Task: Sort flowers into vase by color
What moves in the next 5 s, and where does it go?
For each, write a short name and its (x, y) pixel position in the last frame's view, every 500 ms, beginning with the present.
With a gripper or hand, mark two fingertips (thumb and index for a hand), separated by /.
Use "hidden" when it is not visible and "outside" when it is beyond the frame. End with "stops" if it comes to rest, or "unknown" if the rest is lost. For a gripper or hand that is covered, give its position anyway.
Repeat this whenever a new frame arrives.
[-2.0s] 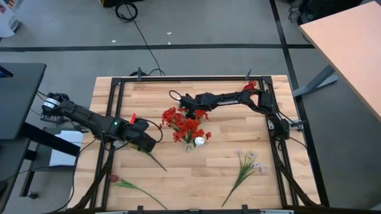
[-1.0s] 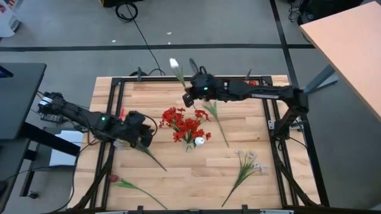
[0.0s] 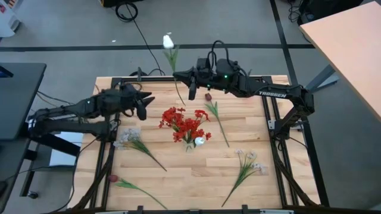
white tulip: (174, 70) (173, 68) (172, 73) (169, 74) (166, 76) (167, 73) (168, 73) (168, 75) (179, 78) (196, 82) (210, 92)
light wooden desk with grey legs: (351, 56) (351, 56) (351, 56) (351, 56) (351, 56) (351, 56) (351, 56) (351, 56) (349, 55) (346, 52) (342, 49)
robot's left gripper: (152, 93)/(155, 97) (160, 91)/(158, 96) (166, 92)/(164, 97) (169, 96)/(166, 101) (170, 94)/(168, 98) (170, 88)/(169, 91) (171, 85)/(169, 92) (172, 87)/(172, 88) (174, 92)/(174, 92) (166, 87)/(166, 91) (161, 88)/(162, 93)
robot's right gripper: (174, 73)/(174, 73) (172, 74)/(172, 74) (171, 76)/(171, 76) (168, 80)/(168, 80) (165, 82)/(165, 82) (170, 73)/(170, 73) (168, 77)/(168, 77) (168, 80)/(168, 79) (168, 80)/(170, 77) (187, 77)/(187, 76) (215, 90)/(215, 89)

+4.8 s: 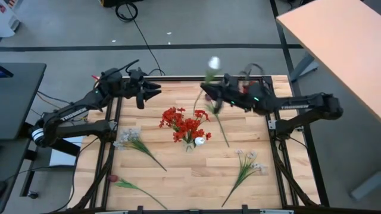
white tulip: (206, 84) (217, 103) (222, 121) (208, 128) (195, 128) (190, 128) (191, 128) (190, 130) (192, 131) stops
light wooden desk with grey legs: (344, 51) (339, 46) (334, 42) (330, 37) (326, 32) (323, 26) (319, 22) (318, 21) (315, 19) (311, 18) (306, 18)
robot's left gripper: (161, 87)/(161, 91) (162, 90)/(163, 94) (162, 90)/(163, 94) (162, 91)/(163, 95) (163, 99)/(164, 103) (163, 102)/(164, 106) (163, 102)/(164, 107) (163, 102)/(164, 106) (163, 101)/(164, 105) (163, 101)/(164, 105) (162, 98)/(164, 102)
robot's right gripper: (201, 85)/(201, 84) (236, 94)/(236, 94) (212, 130)/(211, 129) (198, 127)/(198, 126) (182, 133)/(182, 133) (184, 131)/(184, 130) (185, 132)/(185, 131) (185, 132)/(185, 131) (186, 133)/(186, 130) (188, 132)/(188, 127) (186, 137)/(185, 126)

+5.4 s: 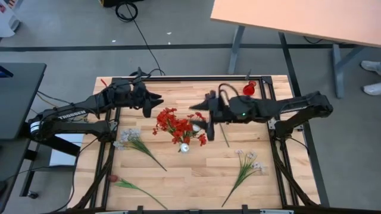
dark red tulip: (217, 118) (217, 118) (217, 118) (218, 119) (217, 112) (225, 90) (249, 62) (257, 58) (256, 59) (255, 67) (250, 77)
light wooden desk with grey legs: (301, 18) (293, 18) (283, 17) (272, 16) (255, 15) (232, 13) (215, 10) (203, 8) (183, 8) (150, 8) (121, 8)
human hand: outside outside (368, 50)/(371, 54) (352, 41)/(355, 46) (331, 34)/(335, 40) (308, 29)/(312, 35) (292, 20)/(296, 26) (283, 8)/(286, 13) (263, 5)/(266, 9) (233, 4)/(236, 8) (205, 2)/(209, 7)
robot's left gripper: (161, 96)/(163, 100) (155, 103)/(158, 106) (153, 104)/(156, 107) (151, 103)/(155, 106) (150, 103)/(154, 105) (148, 98)/(153, 100) (152, 92)/(156, 95) (149, 88)/(154, 91) (148, 86)/(153, 89) (148, 86)/(152, 89) (142, 97)/(148, 99)
robot's right gripper: (188, 119)/(189, 107) (214, 87)/(221, 84) (214, 110)/(220, 107) (213, 117)/(218, 113) (215, 113)/(215, 113) (219, 84)/(219, 84) (246, 60)/(247, 60) (258, 55)/(258, 54) (253, 58)/(253, 58) (254, 67)/(257, 67) (249, 83)/(254, 83)

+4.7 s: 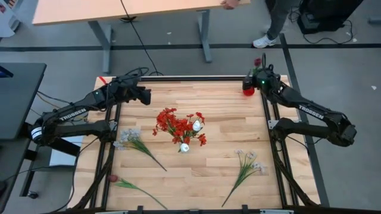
dark red tulip: (255, 73) (248, 80) stops
bunch of white flowers: (139, 147) (139, 147) (139, 147) (139, 147) (139, 147) (139, 147) (140, 144) (146, 131) (151, 118) (163, 71) (189, 57)
light wooden desk with grey legs: (137, 8) (110, 9) (89, 10) (79, 10) (70, 9) (64, 9) (59, 10) (54, 12) (49, 14) (40, 17) (33, 18)
human hand: (220, 4)/(224, 8) (195, 1)/(199, 6) (179, 0)/(183, 4) (153, 4)/(157, 9) (133, 6)/(138, 11) (122, 4)/(127, 9) (107, 6)/(112, 10) (85, 17)/(89, 21) (62, 27)/(67, 32) (42, 33)/(46, 37) (24, 34)/(29, 39)
robot's left gripper: (146, 88)/(151, 90) (143, 100)/(149, 102) (143, 120)/(150, 121) (145, 151)/(152, 150) (137, 161)/(145, 162) (137, 153)/(147, 151) (140, 151)/(150, 147) (143, 144)/(144, 144) (151, 121)/(152, 121) (166, 80)/(167, 80) (187, 67)/(187, 67)
robot's right gripper: (253, 75)/(256, 74) (252, 87)/(257, 88) (248, 87)/(253, 88) (247, 88)/(251, 88) (245, 91)/(249, 90) (245, 91)/(249, 90) (246, 93)/(250, 92) (247, 90)/(251, 89) (233, 85)/(235, 84) (216, 86)/(218, 83) (204, 82)/(205, 77)

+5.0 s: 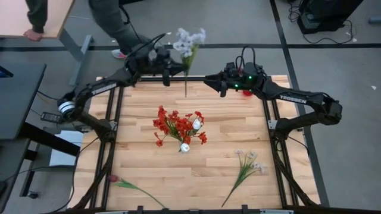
bunch of white flowers: (189, 57) (209, 66) (229, 53) (250, 39) (276, 43) (270, 57) (266, 60) (263, 67) (265, 67) stops
light wooden desk with grey legs: (33, 18) (26, 19) (23, 21) (20, 23) (15, 23) (12, 23) (5, 25) (5, 36) (3, 39) (0, 42) hidden
human hand: (24, 34)/(29, 39) (4, 37)/(8, 42) (6, 35)/(5, 40) (8, 33)/(2, 39) (21, 12)/(12, 23) (14, 11)/(6, 21) outside outside outside outside outside
robot's left gripper: (187, 67)/(187, 67) (205, 75)/(204, 76) (204, 70)/(204, 72) (182, 51)/(182, 55) (178, 51)/(179, 56) (177, 52)/(179, 57) (174, 45)/(177, 51) (174, 44)/(177, 51) (170, 47)/(173, 52) (167, 51)/(171, 56) (166, 56)/(169, 61)
robot's right gripper: (204, 82)/(205, 77) (200, 81)/(201, 77) (201, 77)/(201, 76) (232, 53)/(232, 53) (262, 52)/(262, 52) (259, 66)/(259, 66) (258, 68)/(261, 68) (256, 70)/(260, 70) (257, 84)/(263, 87) (247, 95)/(253, 98) (241, 108)/(247, 112)

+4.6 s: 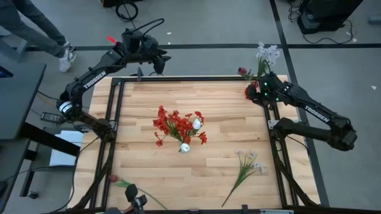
dark red tulip: (137, 190) (137, 190) (137, 190) (137, 190) (137, 190) (137, 190) (137, 190) (137, 190) (137, 190) (135, 184) (133, 154)
robot's left gripper: (167, 53)/(170, 58) (166, 56)/(169, 61) (164, 61)/(167, 66) (159, 92)/(163, 95) (150, 124)/(154, 125) (141, 150)/(145, 154) (132, 171)/(131, 177) (131, 182)/(128, 188) (133, 183)/(130, 188) (131, 177)/(131, 177) (127, 145)/(127, 145)
robot's right gripper: (246, 98)/(252, 102) (240, 112)/(246, 116) (237, 123)/(244, 126) (234, 125)/(242, 127) (234, 128)/(241, 127) (233, 127)/(239, 125) (227, 126)/(233, 124) (227, 131)/(233, 128) (227, 133)/(233, 130) (225, 132)/(232, 130) (214, 125)/(220, 125)

